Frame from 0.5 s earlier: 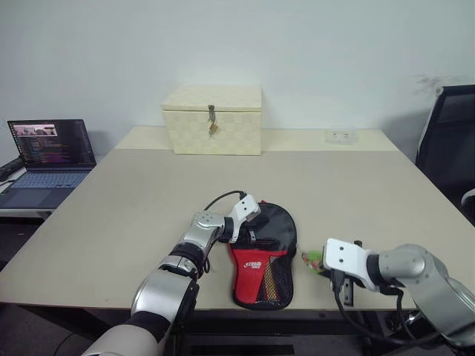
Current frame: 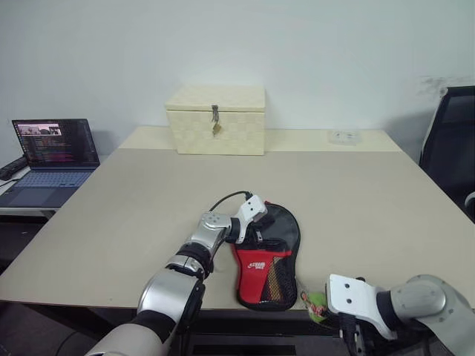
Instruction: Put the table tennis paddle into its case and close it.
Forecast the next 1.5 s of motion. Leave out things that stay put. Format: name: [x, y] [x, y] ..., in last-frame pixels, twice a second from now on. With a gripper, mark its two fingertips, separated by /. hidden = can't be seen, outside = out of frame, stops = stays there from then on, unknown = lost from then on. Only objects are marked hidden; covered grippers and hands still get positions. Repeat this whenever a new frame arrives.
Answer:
green plush zipper charm: [317, 306] [313, 326] [298, 331] [291, 331]
left gripper: [286, 243]/[275, 220] [292, 243]/[281, 220] [286, 238]/[274, 217] [272, 231]/[260, 212]
right gripper: [322, 311]/[320, 320] [317, 328]/[315, 342] [306, 284]/[302, 304] [306, 221]/[298, 237]

